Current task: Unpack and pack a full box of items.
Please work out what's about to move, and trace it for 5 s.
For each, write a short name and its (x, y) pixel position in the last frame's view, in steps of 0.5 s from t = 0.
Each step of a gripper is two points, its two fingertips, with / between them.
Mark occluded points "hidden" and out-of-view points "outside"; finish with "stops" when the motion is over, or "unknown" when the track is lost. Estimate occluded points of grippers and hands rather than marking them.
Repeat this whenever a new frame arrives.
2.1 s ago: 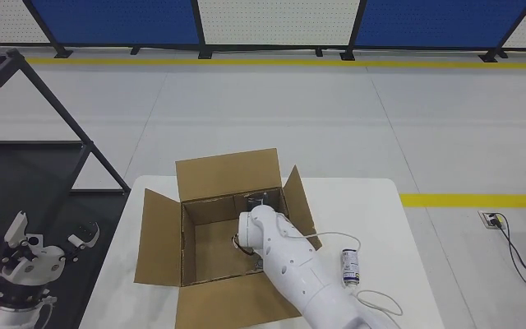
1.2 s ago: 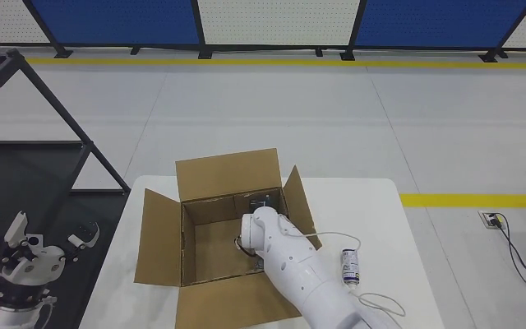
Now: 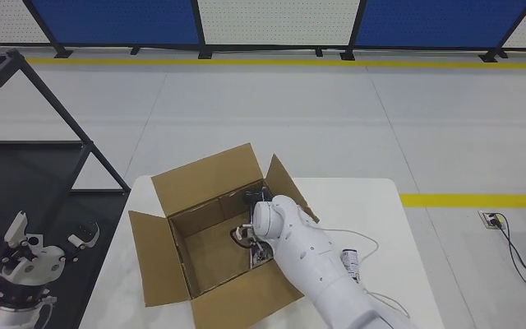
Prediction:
metal rod with black band: (251, 239) (250, 237) (257, 236) (260, 229) stops
robot's right gripper: (250, 237)/(251, 237) (249, 236)/(250, 236) (256, 236)/(257, 236) (259, 227)/(260, 227) (259, 227)/(260, 227) (253, 229)/(254, 229) stops

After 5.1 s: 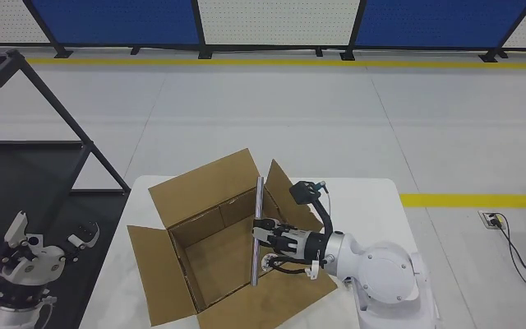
metal rod with black band: (257, 230) (249, 243) (240, 255) stops
robot's left gripper: (97, 224)/(16, 214) (94, 222)/(9, 213) (94, 221)/(10, 213) (81, 222)/outside (73, 224)/outside (85, 230)/(11, 220) (83, 234)/(11, 225) (87, 232)/(19, 222) stops
robot's right gripper: (254, 230)/(255, 229) (252, 230)/(260, 227) (264, 225)/(265, 225) (243, 216)/(243, 216) (212, 223)/(251, 207) (194, 231)/(246, 215) (209, 243)/(258, 234) (213, 248)/(260, 240) (217, 253)/(261, 246) (232, 251)/(250, 248) (232, 255)/(250, 253)

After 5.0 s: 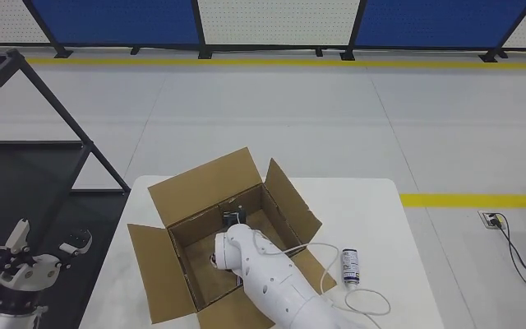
metal rod with black band: (240, 255) hidden (238, 244) (248, 236) (253, 225) (266, 221) (331, 223) (356, 239) (381, 256) (398, 272) (385, 282)
robot's right gripper: (232, 255)/(250, 253) (241, 253)/(242, 252) (235, 234)/(236, 234) (249, 234)/(250, 234) (251, 222)/(252, 222) (256, 214)/(257, 214) (344, 220)/(345, 221) (395, 260)/(396, 260) (394, 259)/(395, 260) (403, 269)/(404, 269) (381, 279)/(382, 280)

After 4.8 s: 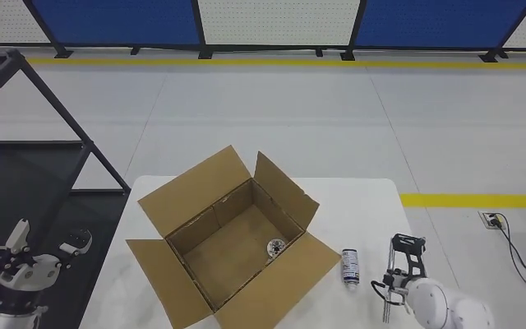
metal rod with black band: (390, 280) (377, 285) (373, 286) stops
robot's left gripper: (87, 232)/(19, 222) (87, 232)/(19, 222) (87, 232)/(19, 222) (87, 232)/(19, 222) (87, 232)/(19, 222) (93, 233)/(29, 221) (98, 242)/(34, 231) (112, 245)/(52, 234) (128, 247)/(76, 233) (131, 250)/(76, 237) (125, 251)/(68, 239)
robot's right gripper: (389, 276)/(390, 276) (376, 280)/(377, 281) (364, 280)/(383, 284) (359, 268)/(399, 274) (349, 264)/(403, 265) (331, 257)/(387, 241) (250, 269)/(294, 220) (226, 243)/(272, 209) (227, 245)/(272, 211) (242, 263)/(276, 225) (257, 268)/(284, 226)

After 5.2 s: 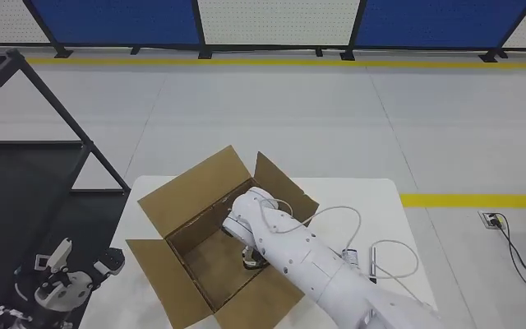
round metal flange: hidden hidden hidden hidden hidden hidden (265, 243) (265, 239) (310, 238) (360, 239) (389, 273)
robot's left gripper: (122, 252)/(63, 241) (123, 254)/(61, 245) (124, 256)/(64, 247) (123, 256)/(62, 249) (122, 257)/(62, 249) (130, 256)/(73, 247) (136, 255)/(84, 245) (136, 258)/(87, 247) (144, 259)/(99, 246) (158, 257)/(119, 241) (137, 253)/(85, 243)
robot's right gripper: (258, 269)/(285, 227) (261, 272)/(288, 232) (262, 275)/(290, 236) (267, 269)/(289, 240) (269, 260)/(282, 244) (249, 241)/(261, 225) (262, 252)/(278, 234) (260, 249)/(276, 231) (265, 247)/(283, 225) (348, 239)/(372, 225) (387, 282)/(412, 274)

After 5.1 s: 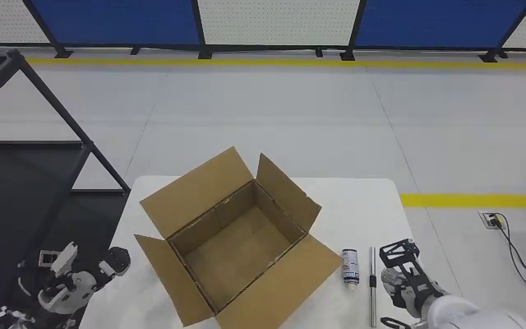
round metal flange: (393, 277) hidden hidden hidden hidden hidden (401, 285) hidden hidden hidden hidden
robot's left gripper: (128, 252)/(69, 246) (96, 254)/(0, 257) (96, 254)/(0, 257) (96, 254)/(0, 257) (96, 254)/(0, 257) (96, 254)/(0, 257) (87, 264)/outside (79, 286)/outside (91, 296)/(0, 311) (86, 303)/outside (86, 303)/outside
robot's right gripper: (387, 285)/(412, 277) (387, 285)/(411, 277) (394, 279)/(418, 274) (402, 286)/(423, 280) (392, 289)/(423, 280) (381, 280)/(438, 271) (330, 245)/(381, 226) (316, 237)/(363, 215) (275, 200)/(325, 179) (271, 186)/(322, 170) (259, 182)/(305, 167)

